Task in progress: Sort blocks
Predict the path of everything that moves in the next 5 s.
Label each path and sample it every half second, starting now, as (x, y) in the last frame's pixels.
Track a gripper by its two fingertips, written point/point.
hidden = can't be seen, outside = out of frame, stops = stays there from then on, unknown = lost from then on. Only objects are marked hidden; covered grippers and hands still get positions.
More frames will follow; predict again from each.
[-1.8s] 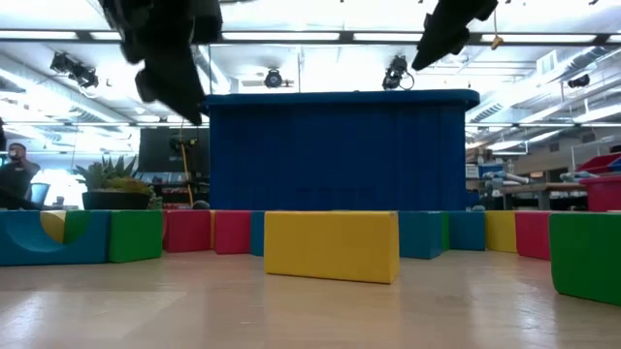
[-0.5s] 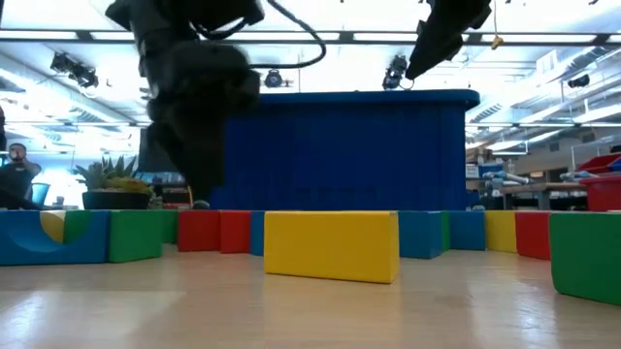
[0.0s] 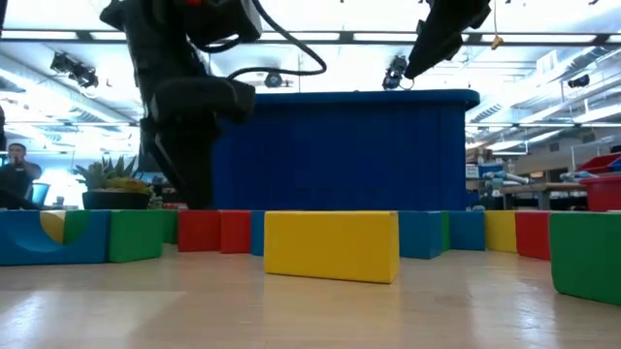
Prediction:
green block: (175, 227) (211, 154) (246, 81) (282, 9) (337, 11) (364, 82) hidden hidden hidden hidden hidden
blue arch block: (50, 238) (50, 238) (50, 238) (50, 238) (50, 238) (50, 238) (50, 238) (50, 238) (50, 238) (50, 238) (63, 237)
left gripper: (197, 221)/(210, 219) (224, 149)/(235, 146) (251, 78)/(261, 73) (278, 6)/(287, 0) (332, 12)/(343, 6) (359, 81)/(370, 78) (347, 55)/(358, 47) outside outside (147, 142)/(153, 126) (145, 161)/(152, 146)
right gripper: (405, 75)/(410, 80) (403, 73)/(408, 78) (401, 72)/(407, 77) (399, 71)/(405, 76) (391, 70)/(397, 75) (391, 70)/(397, 75) (391, 70)/(397, 75) (390, 69)/(396, 74) (389, 68)/(395, 73) (387, 63)/(393, 68) (387, 53)/(393, 63)

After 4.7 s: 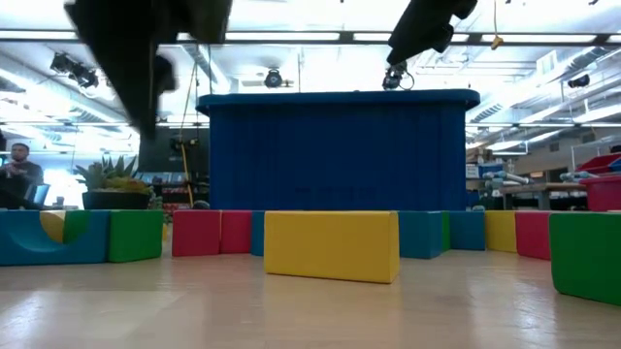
green block: (136, 236) (143, 235) (150, 235) (153, 234) (151, 234) (149, 234) (147, 234) (150, 234) (204, 225) (249, 50) (319, 36)
green rectangular block: (433, 232) (436, 232) (439, 232) (441, 232) (441, 232) (441, 232) (441, 232) (441, 232) (466, 233) stops
blue arch block: (50, 238) (71, 236) (92, 235) (101, 234) (90, 234) (80, 233) (72, 233) (68, 233) stops
red block: (196, 233) (200, 233) (205, 233) (207, 233) (206, 233) (205, 233) (205, 233) (205, 233) (252, 234) (260, 234) (260, 234)
blue block: (416, 235) (418, 235) (419, 235) (420, 235) (420, 235) (420, 235) (420, 235) (420, 235) (438, 236) stops
left gripper: (147, 142)/(153, 126) (143, 174)/(151, 160) (139, 206)/(150, 193) (128, 228)/(142, 216) (109, 236)/(125, 224) (89, 245)/(108, 231) (105, 233)/(128, 224) (135, 219)/(159, 215) (194, 246)/(202, 231) (241, 56)/(248, 41) (312, 47)/(322, 32)
right gripper: (386, 60)/(392, 66) (388, 49)/(393, 61) (390, 37)/(394, 57) (391, 30)/(395, 54) (393, 30)/(395, 53) (394, 29)/(396, 53) (390, 25)/(393, 49) (386, 21)/(389, 46) (385, 20)/(387, 45) (387, 17)/(389, 44) (373, 14)/(378, 39)

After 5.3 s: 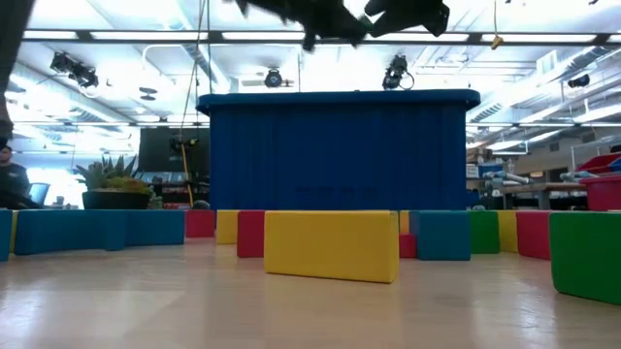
left gripper: (355, 41)/(366, 26) (347, 36)/(357, 22) (340, 31)/(349, 18) (332, 26)/(341, 14) outside (276, 36)/(283, 16) (281, 36)/(289, 16) (288, 37)/(296, 15) (290, 34)/(298, 14) stops
right gripper: (365, 13)/(371, 36) (365, 14)/(371, 37) (365, 16)/(371, 38) (365, 17)/(371, 39) (377, 29)/(379, 48) (399, 65)/(403, 74) (411, 125)/(416, 132) (420, 192)/(426, 197) (424, 221)/(432, 227) (411, 228)/(421, 233) (393, 140)/(402, 148)

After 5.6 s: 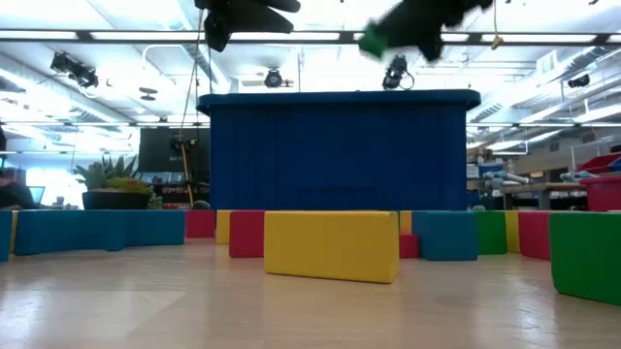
small green block: (375, 41) (383, 57) hidden hidden hidden hidden hidden hidden hidden hidden hidden
small green block: (393, 228) (393, 228) (393, 228) (393, 228) (393, 228) (393, 228) (393, 228) (394, 225) (398, 220) (391, 123) (383, 46)
right gripper: (371, 34)/(379, 46) (377, 55)/(386, 62) (388, 93)/(398, 97) (383, 64)/(388, 78) (369, 38)/(383, 61) (369, 88)/(404, 96) (385, 184)/(417, 174) (383, 218)/(407, 220) (389, 214)/(406, 216) (384, 120)/(397, 127) (376, 43)/(386, 51)

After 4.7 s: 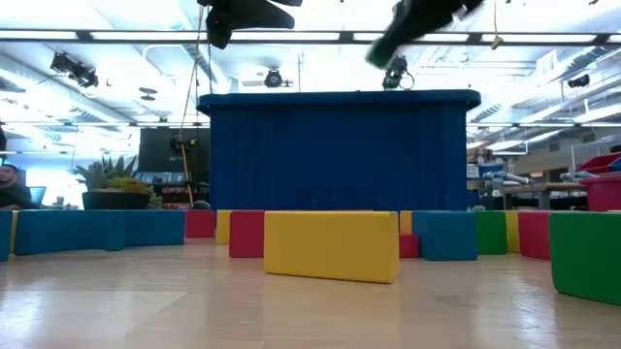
green rectangular block: (475, 233) (475, 233) (475, 233) (475, 233) (475, 233) (475, 233) (475, 233) (465, 232) (455, 203) (412, 108) (374, 45)
right gripper: (376, 47)/(386, 56) (376, 40)/(385, 47) (381, 77)/(391, 83) (378, 77)/(386, 86) (381, 24)/(374, 48) (403, 99)/(420, 85) (429, 201)/(453, 197) (433, 227)/(447, 231) (432, 199)/(439, 206) (403, 103)/(410, 113) (376, 42)/(383, 53)

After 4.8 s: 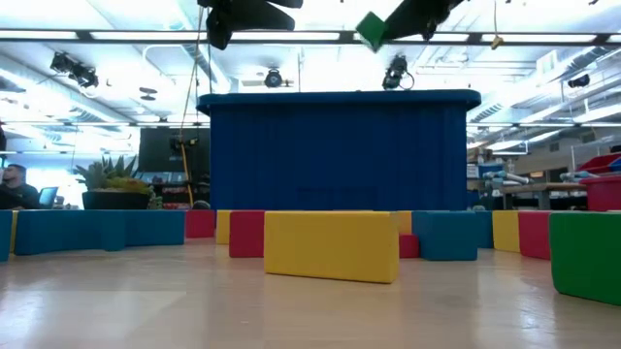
green rectangular block: (373, 31) (376, 67) hidden hidden hidden hidden hidden hidden hidden hidden hidden
green rectangular block: (597, 258) (597, 258) (597, 258) (597, 258) (597, 258) (597, 258) (597, 258) (597, 258) (580, 255) (563, 253) (492, 124)
right gripper: (376, 28)/(382, 40) (376, 63)/(384, 72) (387, 96)/(399, 101) (392, 39)/(393, 51) (392, 13)/(400, 35) (406, 40)/(428, 65) (451, 76)/(465, 93) (496, 112)/(503, 122) (513, 179)/(528, 187) (531, 246)/(553, 252) (475, 118)/(493, 128)

